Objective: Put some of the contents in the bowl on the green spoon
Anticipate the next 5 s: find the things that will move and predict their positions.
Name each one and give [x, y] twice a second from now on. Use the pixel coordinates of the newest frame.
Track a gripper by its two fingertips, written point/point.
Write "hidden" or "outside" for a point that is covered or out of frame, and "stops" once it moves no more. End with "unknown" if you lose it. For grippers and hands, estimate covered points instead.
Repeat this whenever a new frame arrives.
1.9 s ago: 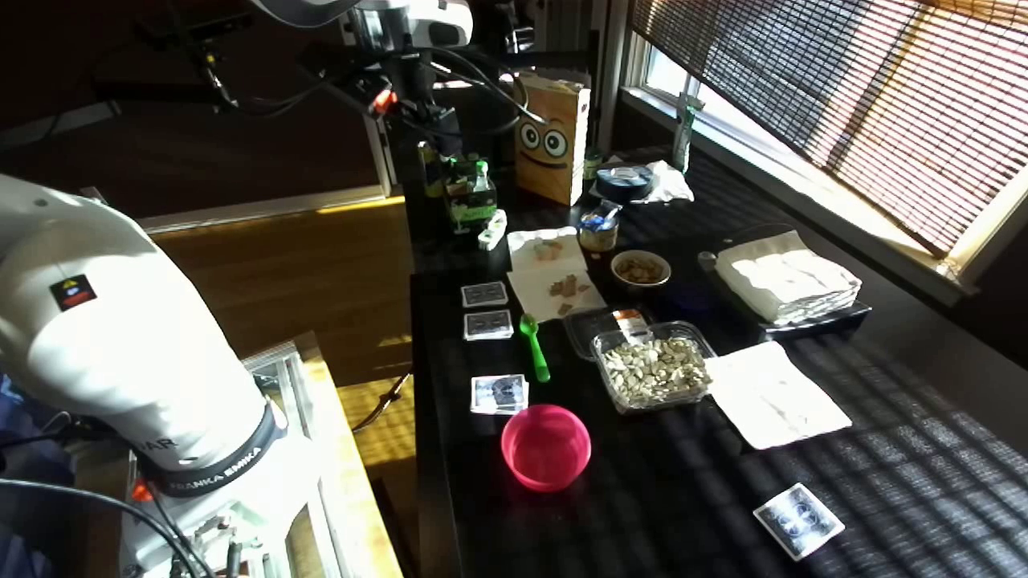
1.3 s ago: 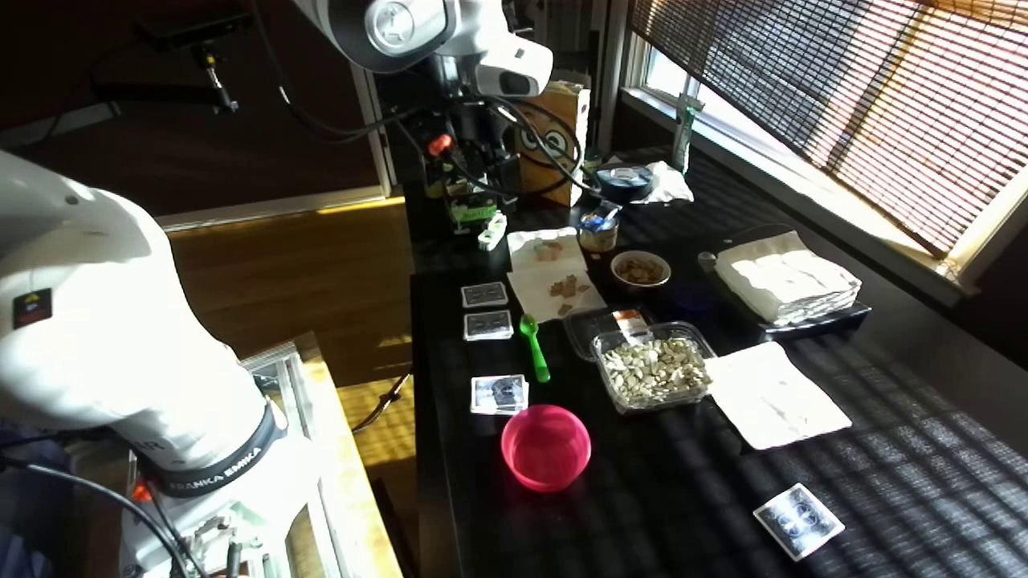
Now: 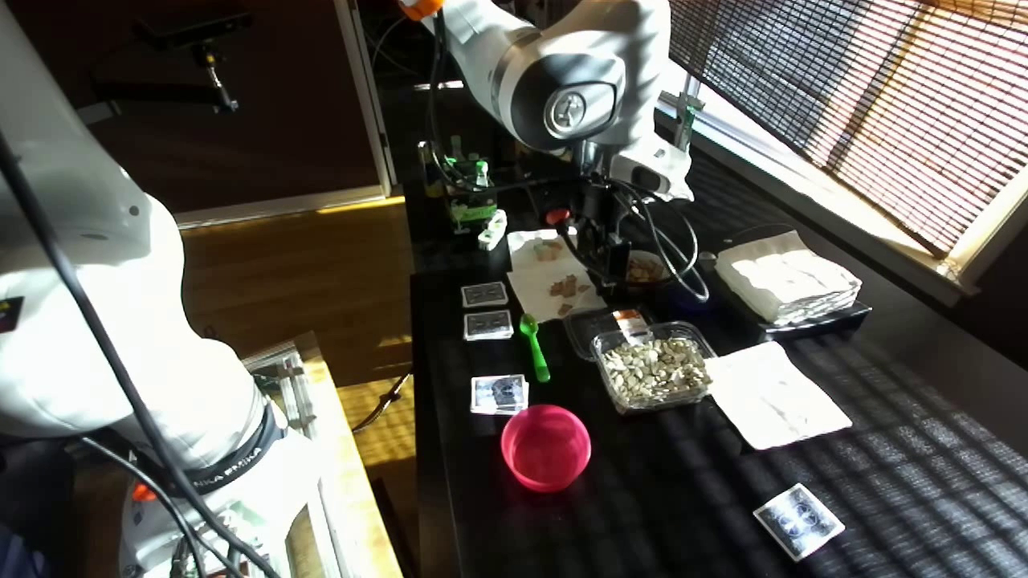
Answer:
gripper: [606, 292]/[587, 256] [626, 323]/[625, 283] [655, 344]/[658, 303] [661, 374]/[665, 332] [652, 384]/[658, 343] [644, 389]/[654, 349] [647, 385]/[656, 353] [657, 375]/[661, 365] [659, 373]/[661, 366] stops

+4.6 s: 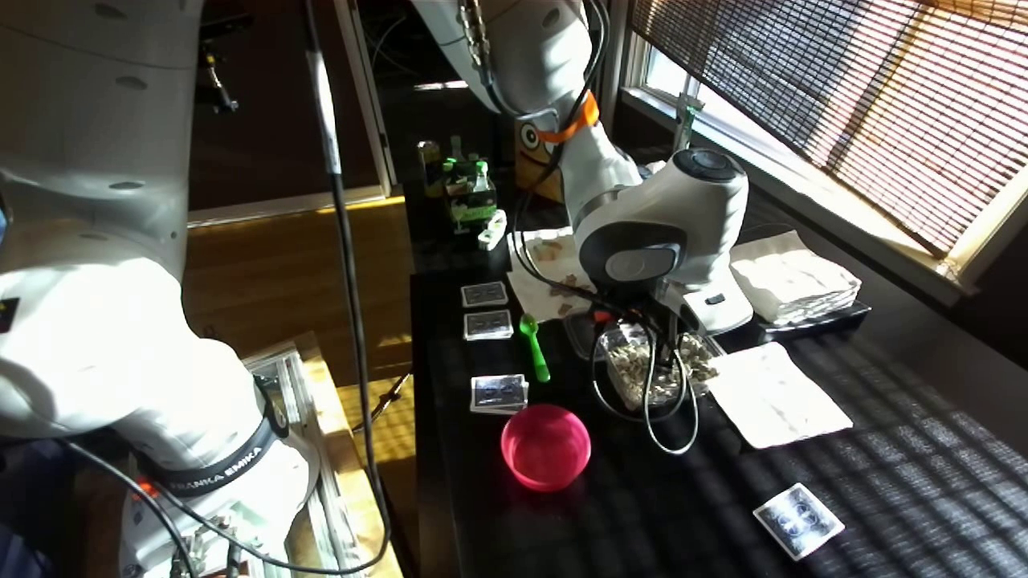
gripper: [665, 372]/[668, 360] [665, 369]/[667, 362] [665, 359]/[667, 353] [662, 355]/[665, 342] [661, 352]/[662, 347] [650, 371]/[657, 344] [641, 383]/[652, 344] [641, 376]/[646, 360] [644, 370]/[645, 366] [645, 368]/[647, 364] [649, 354]/[650, 351]

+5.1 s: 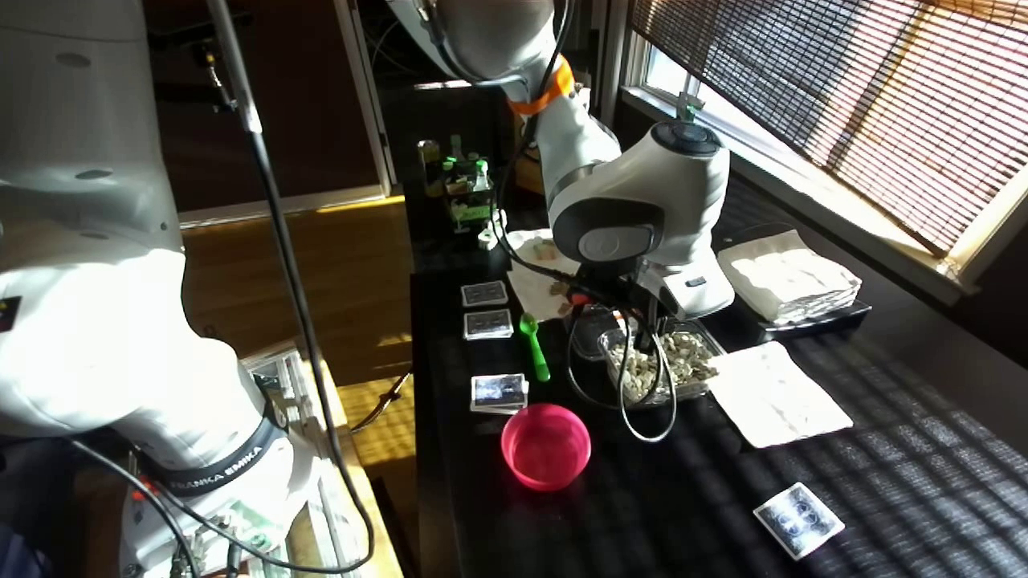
gripper: [649, 353]/[650, 350] [646, 351]/[647, 349] [642, 359]/[646, 347] [633, 379]/[644, 345] [635, 375]/[641, 359] [638, 369]/[639, 365] [641, 365]/[642, 361] [626, 330]/[626, 325] [571, 304]/[571, 300] [539, 306]/[537, 302] [519, 312]/[517, 308]

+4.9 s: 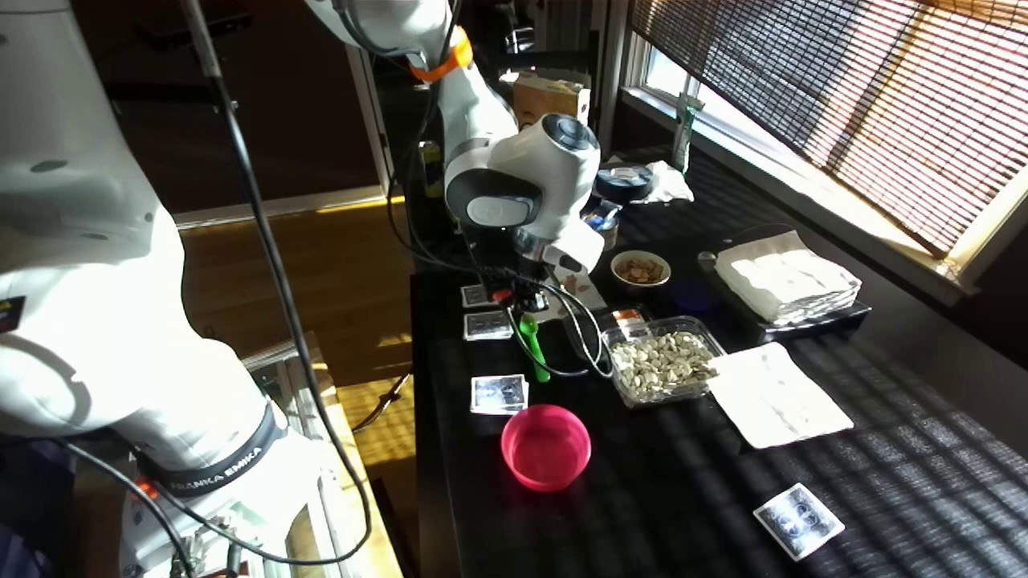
gripper: [520, 311]/[518, 307] [523, 317]/[521, 313] [526, 319]/[524, 315] [529, 323]/[528, 320] [530, 325]/[529, 321] [530, 326]/[529, 322] [530, 326]/[529, 322] [530, 326]/[529, 322] [529, 325]/[528, 322] [531, 331]/[526, 314] [537, 336]/[526, 301]

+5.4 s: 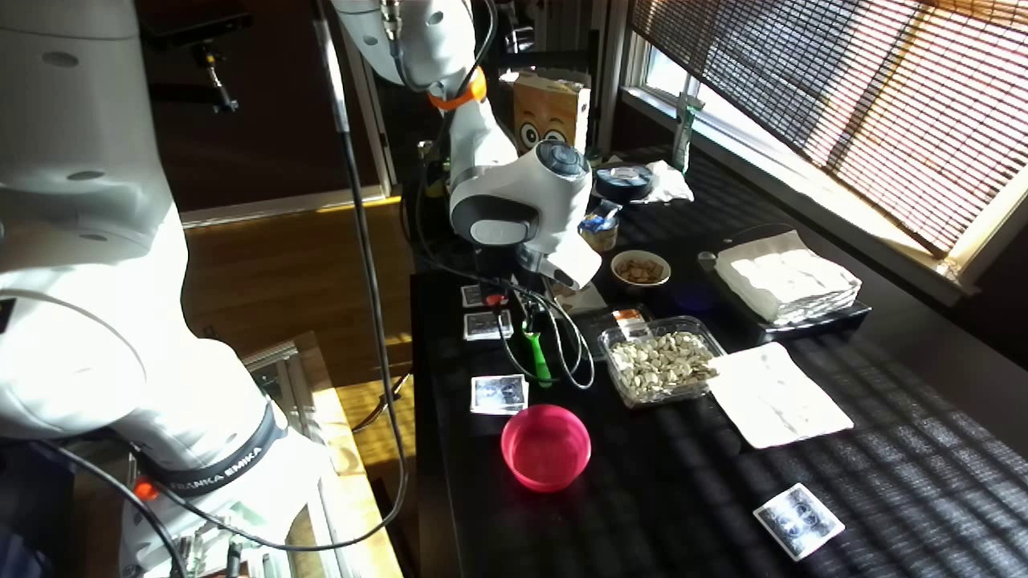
gripper: [533, 330]/[525, 292] [548, 343]/[553, 304] [532, 355]/[549, 320] [519, 352]/[539, 318] [518, 349]/[544, 318] [516, 354]/[543, 325] [515, 353]/[543, 327] [525, 352]/[544, 333] [525, 355]/[547, 334] [527, 355]/[545, 339] [530, 353]/[543, 342]

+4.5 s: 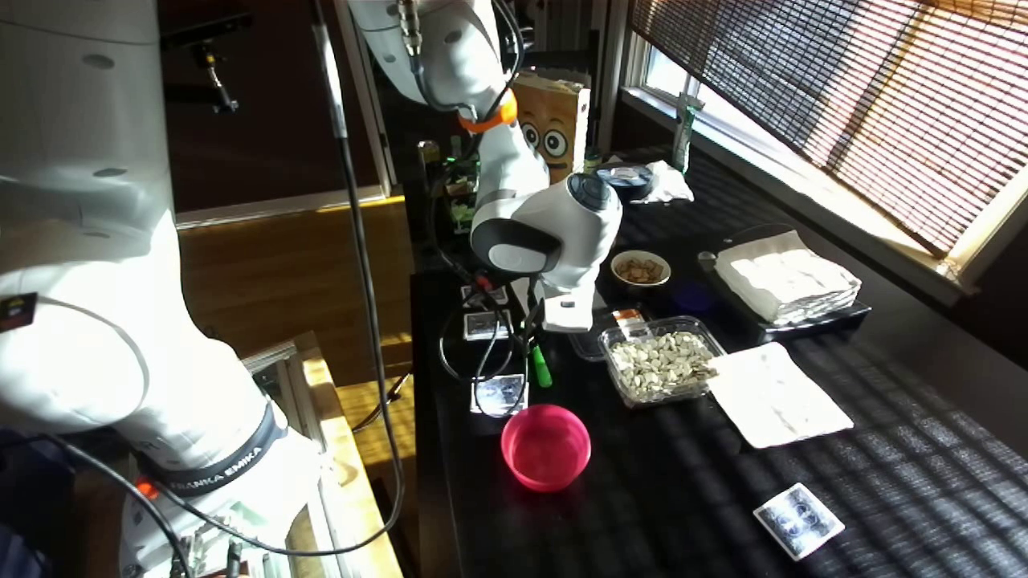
green plastic spoon: [537, 353] [537, 351] [538, 350] [540, 348] [540, 348] [548, 344] [576, 332] [604, 320] [634, 315] [669, 327] [704, 339]
gripper: [528, 355]/[545, 339] [531, 353]/[543, 342] [532, 352]/[542, 343] [534, 351]/[541, 345] [536, 351]/[541, 346] [543, 349]/[549, 344] [554, 347]/[559, 342] [576, 330]/[581, 325] [635, 317]/[641, 310] [688, 332]/[693, 324] [707, 338]/[711, 329]

